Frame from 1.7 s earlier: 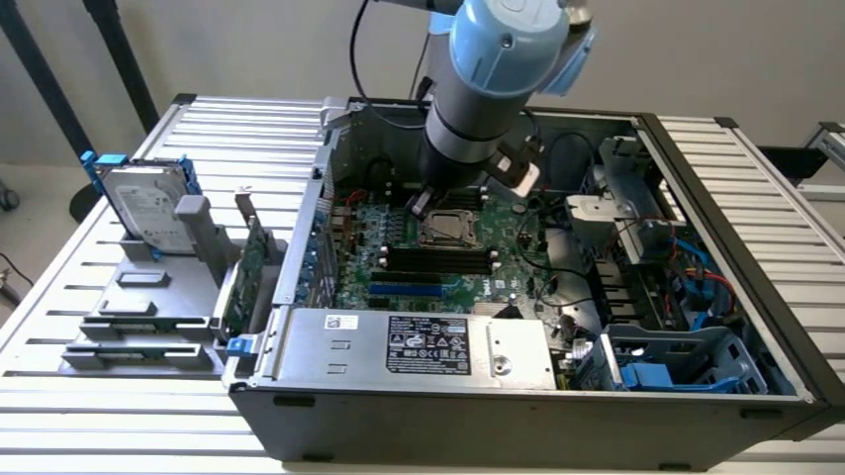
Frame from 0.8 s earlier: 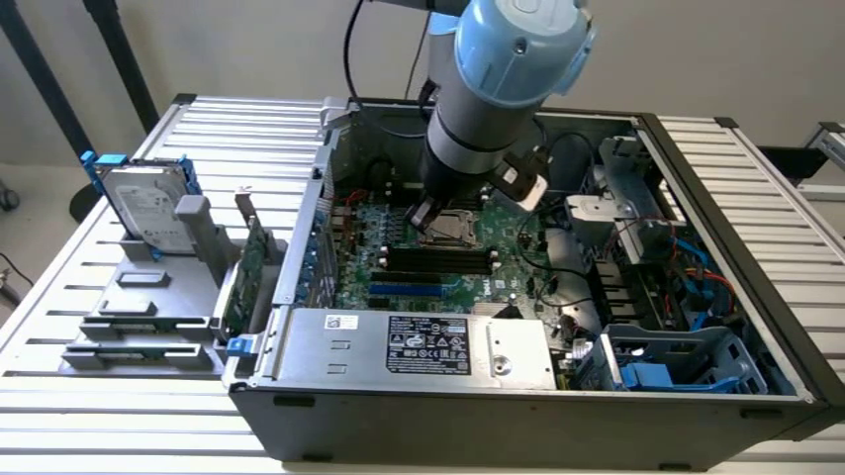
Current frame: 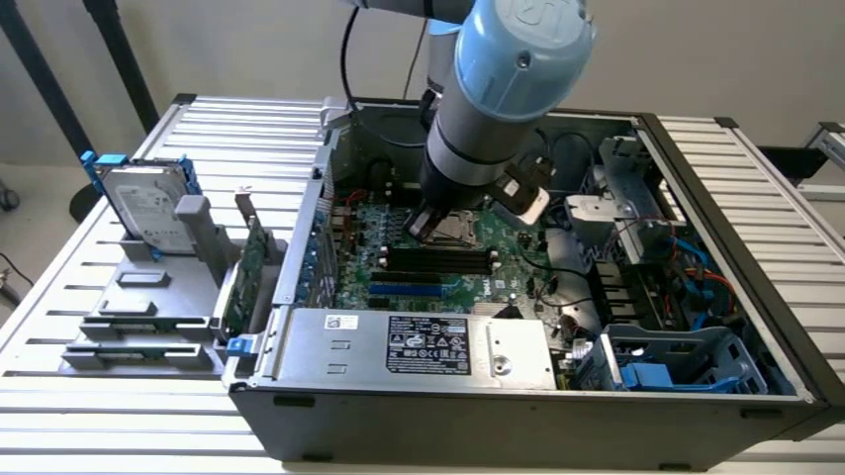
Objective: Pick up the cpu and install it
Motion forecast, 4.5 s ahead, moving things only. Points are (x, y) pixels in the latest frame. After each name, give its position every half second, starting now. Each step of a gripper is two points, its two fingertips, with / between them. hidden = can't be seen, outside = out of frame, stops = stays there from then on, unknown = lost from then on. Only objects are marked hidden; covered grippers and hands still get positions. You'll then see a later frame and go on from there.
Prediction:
gripper: (433, 224)/(433, 224) (425, 228)/(425, 227) (422, 233)/(423, 232) (420, 236)/(420, 235) (418, 237)/(418, 236) stops

